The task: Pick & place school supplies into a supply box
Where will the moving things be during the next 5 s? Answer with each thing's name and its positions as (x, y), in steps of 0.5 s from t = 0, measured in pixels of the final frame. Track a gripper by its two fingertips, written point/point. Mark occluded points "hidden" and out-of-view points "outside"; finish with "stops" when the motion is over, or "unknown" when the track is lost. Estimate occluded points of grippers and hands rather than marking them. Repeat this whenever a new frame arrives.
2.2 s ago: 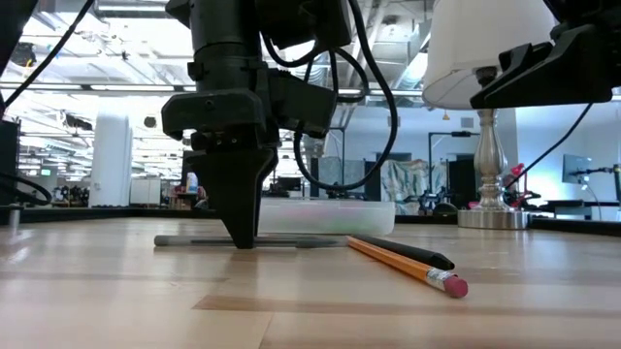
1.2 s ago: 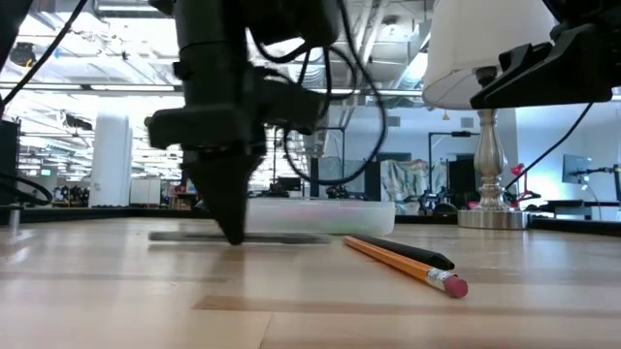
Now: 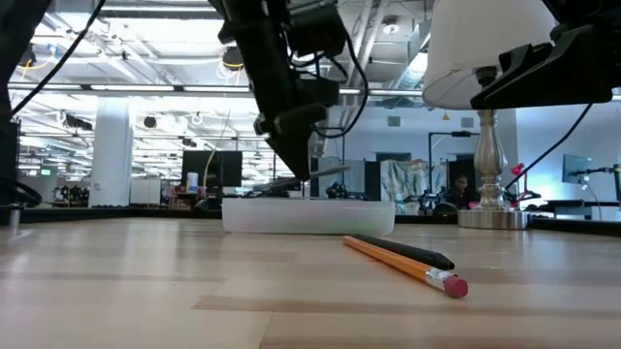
black pen: (403, 251) (403, 251) (403, 251) (403, 251) (403, 251) (403, 251) (404, 251) (405, 251) (428, 246) stops
orange pencil with pink eraser: (406, 265) (406, 265) (406, 265) (406, 265) (406, 265) (406, 265) (407, 265) (408, 265) (349, 269) (272, 275) (234, 278)
robot's left gripper: (302, 178)/(303, 179) (301, 178)/(304, 180) (304, 156)/(306, 159) (276, 89)/(272, 98) (214, 70)/(212, 83) (181, 58)/(178, 71) (176, 64)/(174, 76) (174, 67)/(171, 79) (173, 70)/(170, 82) (172, 71)/(169, 83) (167, 80)/(162, 92)
robot's right gripper: (484, 104)/(471, 105) (485, 107)/(472, 107) (468, 92)/(458, 97) (436, 84)/(429, 95) (365, 121)/(366, 132) (374, 204)/(384, 208) (380, 224)/(391, 225) (380, 232)/(391, 233) (392, 253)/(400, 251) (441, 273)/(440, 265) (440, 269)/(440, 267)

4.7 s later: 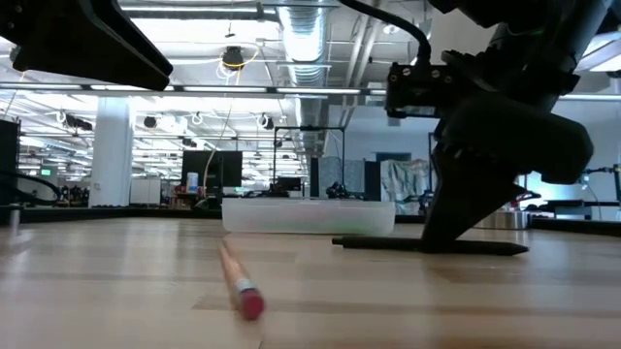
black pen: (430, 245) (429, 245) (428, 245) (428, 245) (445, 239) (392, 184) (349, 144) hidden hidden hidden hidden
orange pencil with pink eraser: (240, 278) (230, 278) (224, 278) stops
robot's left gripper: (172, 72)/(168, 84) (162, 86)/(157, 98) (150, 97)/(145, 109) (144, 100)/(139, 112) (140, 99)/(135, 111) (130, 95)/(126, 107) (131, 93)/(127, 105) (129, 92)/(124, 104) (135, 85)/(130, 98) (201, 85)/(191, 101) (194, 147)/(147, 159)
robot's right gripper: (442, 272)/(441, 267) (439, 268)/(439, 267) (441, 260)/(439, 258) (443, 264)/(442, 263) (449, 251)/(448, 250) (406, 172)/(405, 171) (329, 162)/(329, 162) (327, 177)/(330, 177) (333, 151)/(334, 151) (398, 41)/(391, 47) outside

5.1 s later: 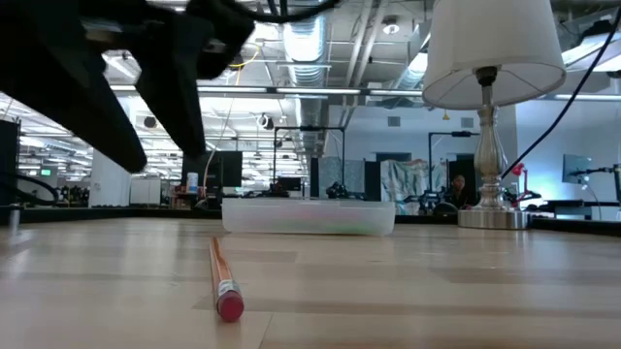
orange pencil with pink eraser: (224, 278) (224, 278) (224, 278) (250, 271) (268, 263) (257, 255) (255, 254) (256, 253) (261, 246) (286, 211) (307, 185)
robot's left gripper: (202, 156)/(156, 168) (247, 179)/(201, 190) (255, 253)/(213, 269) (238, 293)/(204, 303) (235, 288)/(228, 291) (235, 277)/(233, 278) (229, 279)/(220, 282) (230, 278)/(230, 278) (249, 264)/(248, 264) (278, 221)/(278, 221) (313, 181)/(313, 181)

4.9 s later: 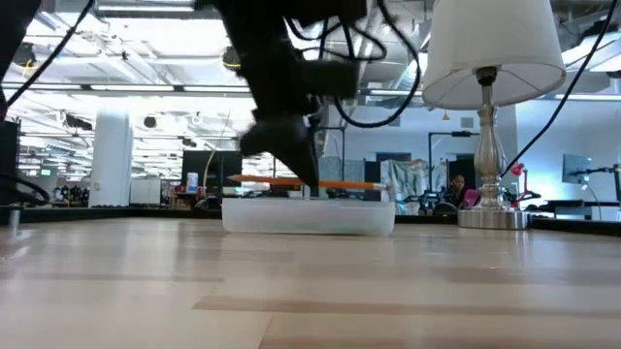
robot's left gripper: (313, 184)/(313, 184) (313, 193)/(313, 194) (309, 195)/(309, 199) (292, 113)/(291, 113) (215, 74)/(213, 72) (175, 62)/(172, 59) (176, 55)/(173, 52) (178, 52)/(176, 48) (178, 51)/(176, 48) (180, 49)/(178, 45) (189, 34)/(187, 29)
robot's right gripper: outside outside outside (395, 48)/(398, 52) (296, 131)/(303, 130) (279, 181)/(289, 180) (275, 179)/(285, 180) (284, 195)/(292, 194) (289, 206)/(296, 203) (303, 224)/(307, 221) (312, 186)/(315, 185)

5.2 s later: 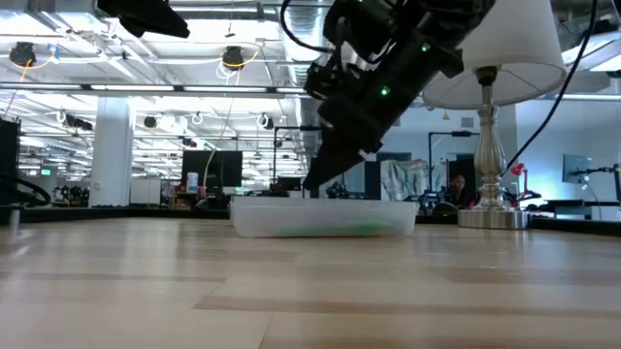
robot's left gripper: (189, 34)/(187, 29) (189, 34)/(187, 30) (189, 34)/(187, 29) (190, 40)/(188, 36) (192, 46)/(190, 43) (192, 47)/(190, 43) (192, 47)/(190, 43) (192, 47)/(190, 43) (196, 88)/(194, 87) (201, 117)/(199, 119) (202, 115)/(199, 117)
robot's right gripper: (306, 186)/(310, 184) (305, 174)/(314, 175) (296, 169)/(306, 171) (275, 201)/(284, 202) (274, 204)/(283, 204) (280, 222)/(285, 219) (283, 227)/(286, 223) (284, 198)/(285, 194) (300, 178)/(301, 172) (296, 177)/(297, 173) (288, 187)/(287, 183)

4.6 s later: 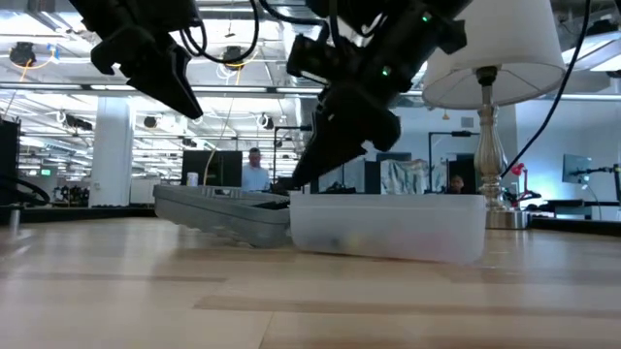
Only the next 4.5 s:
black pen: (309, 204) (309, 204) (309, 204) (309, 204) (309, 204) (321, 202) (331, 194) (358, 173) (406, 159) hidden
translucent supply box with gray lid: (321, 224) (321, 224) (321, 224) (321, 224) (321, 224) (334, 225) (343, 226) stops
robot's left gripper: (201, 116)/(198, 117) (203, 115)/(199, 117) (203, 115)/(200, 117) (203, 115)/(200, 116) (205, 113)/(202, 115) (205, 113)/(202, 115) (206, 112)/(203, 113) (206, 112)/(204, 113) (209, 109)/(206, 110) (220, 99)/(217, 100)
robot's right gripper: (295, 183)/(295, 178) (288, 187)/(287, 183) (288, 195)/(287, 191) (299, 202)/(298, 198) (304, 204)/(304, 204) (315, 207)/(314, 206) (332, 196)/(331, 195) (362, 175)/(361, 175) (457, 150)/(455, 150) (445, 183)/(438, 180)

